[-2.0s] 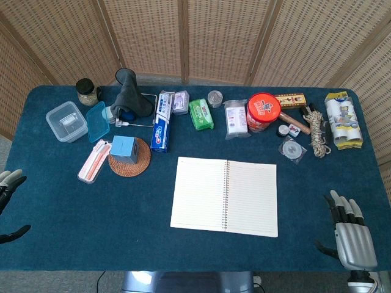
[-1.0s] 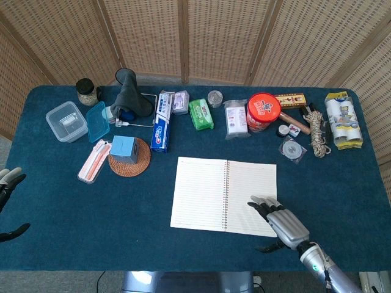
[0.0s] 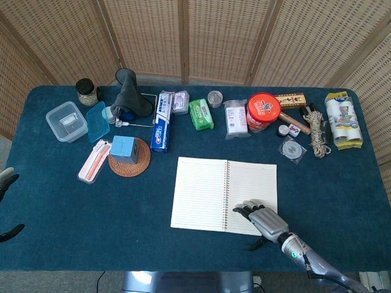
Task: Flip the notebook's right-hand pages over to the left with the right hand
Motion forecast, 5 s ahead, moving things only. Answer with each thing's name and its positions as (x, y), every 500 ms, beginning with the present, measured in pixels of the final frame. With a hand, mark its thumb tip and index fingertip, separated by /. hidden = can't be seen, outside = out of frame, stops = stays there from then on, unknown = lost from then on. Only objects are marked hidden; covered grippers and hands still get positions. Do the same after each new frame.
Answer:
white spiral notebook: (225, 197) (233, 203) (241, 208) (244, 211) (246, 212) (257, 222) (264, 227) stops
left robot hand: (24, 225)/(18, 175) (24, 225)/(19, 175) (29, 225)/(25, 175) (29, 225)/(24, 175) (26, 225)/(20, 175) (31, 225)/(27, 175) (36, 224)/(32, 175) (36, 224)/(33, 175) (40, 224)/(38, 175) (42, 225)/(40, 176) (42, 224)/(42, 175)
right robot hand: (246, 248)/(233, 210) (254, 256)/(243, 218) (267, 261)/(259, 220) (265, 245)/(260, 206) (265, 247)/(260, 209) (277, 261)/(272, 222) (286, 268)/(280, 227) (291, 270)/(285, 226) (307, 279)/(298, 237) (313, 283)/(303, 242) (316, 284)/(307, 243)

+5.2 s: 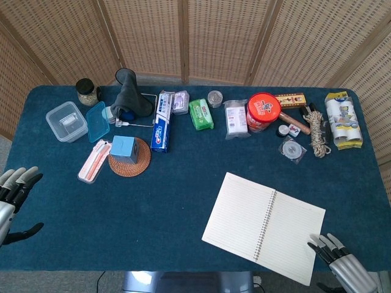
white spiral notebook: (265, 228) (265, 228) (264, 227) (260, 220) (246, 209) (227, 198) (202, 191) (189, 188) (186, 188) (185, 188) (185, 191)
left robot hand: (43, 224)/(42, 175) (43, 224)/(42, 175) (40, 223)/(38, 174) (38, 224)/(35, 174) (37, 224)/(33, 174) (34, 223)/(28, 173) (30, 224)/(23, 174) (27, 224)/(19, 174) (26, 224)/(18, 174) (28, 224)/(20, 175) (30, 224)/(22, 174)
right robot hand: (318, 284)/(308, 243) (316, 283)/(307, 242) (311, 276)/(300, 245) (306, 262)/(297, 242) (292, 243)/(284, 217) (272, 222)/(261, 182) (238, 202)/(235, 161) (209, 194)/(205, 155) (195, 191)/(187, 159) (188, 187)/(177, 162) (190, 189)/(179, 157)

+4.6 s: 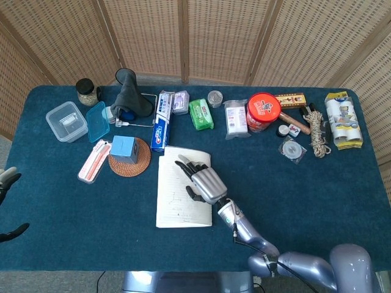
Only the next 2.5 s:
left robot hand: (29, 224)/(21, 175) (30, 223)/(22, 173) (28, 225)/(20, 175) (29, 229)/(22, 180) (34, 235)/(27, 187) (37, 238)/(30, 190)
right robot hand: (187, 187)/(175, 162) (191, 190)/(180, 156) (202, 189)/(191, 151) (235, 191)/(226, 150) (289, 198)/(284, 155) (313, 204)/(310, 161)

